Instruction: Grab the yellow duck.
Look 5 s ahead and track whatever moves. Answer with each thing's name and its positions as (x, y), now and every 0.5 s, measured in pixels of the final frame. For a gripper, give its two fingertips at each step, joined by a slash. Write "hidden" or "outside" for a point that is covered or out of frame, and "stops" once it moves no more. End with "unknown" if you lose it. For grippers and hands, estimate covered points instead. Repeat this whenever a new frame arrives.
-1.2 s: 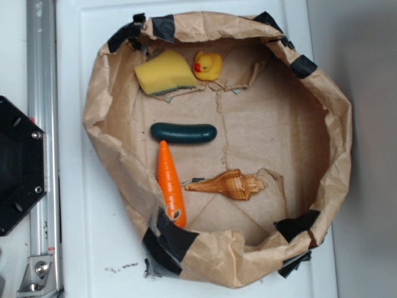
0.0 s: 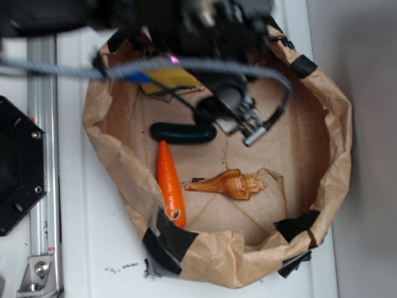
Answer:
orange toy carrot: (172, 188) (172, 188) (172, 188) (172, 188) (172, 188) (172, 188) (172, 188) (172, 188) (172, 188) (172, 188) (182, 189)
black robot gripper: (194, 71)/(226, 59) (205, 91)/(240, 80) (216, 110)/(253, 102) (216, 108)/(253, 100) (208, 91)/(244, 82) (201, 80)/(235, 70) (194, 72)/(226, 63) (196, 77)/(228, 66) (200, 82)/(232, 71) (198, 79)/(231, 68) (212, 70)/(244, 58)

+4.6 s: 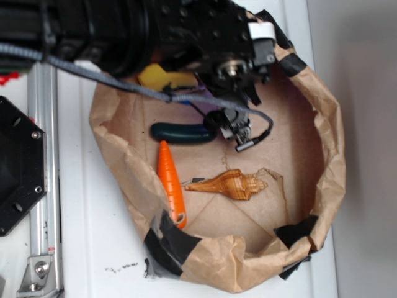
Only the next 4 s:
yellow rubber duck: hidden (202, 71) (201, 71) (191, 79) (180, 86) (179, 89) (181, 93) stops
yellow sponge: (167, 70) (167, 77) (165, 79) (157, 94) (149, 109) (149, 109) stops
dark green toy cucumber: (184, 133) (185, 131) (185, 132) (183, 136) (180, 138) (180, 138) (179, 142) stops
orange toy carrot: (172, 188) (184, 189) stops
black robot gripper: (198, 78)/(230, 67) (216, 68)/(247, 56) (212, 67)/(242, 57) (190, 75)/(221, 65) (170, 83)/(203, 72) (169, 86)/(200, 78) (169, 92)/(200, 88) (169, 93)/(199, 91) (169, 92)/(200, 91)

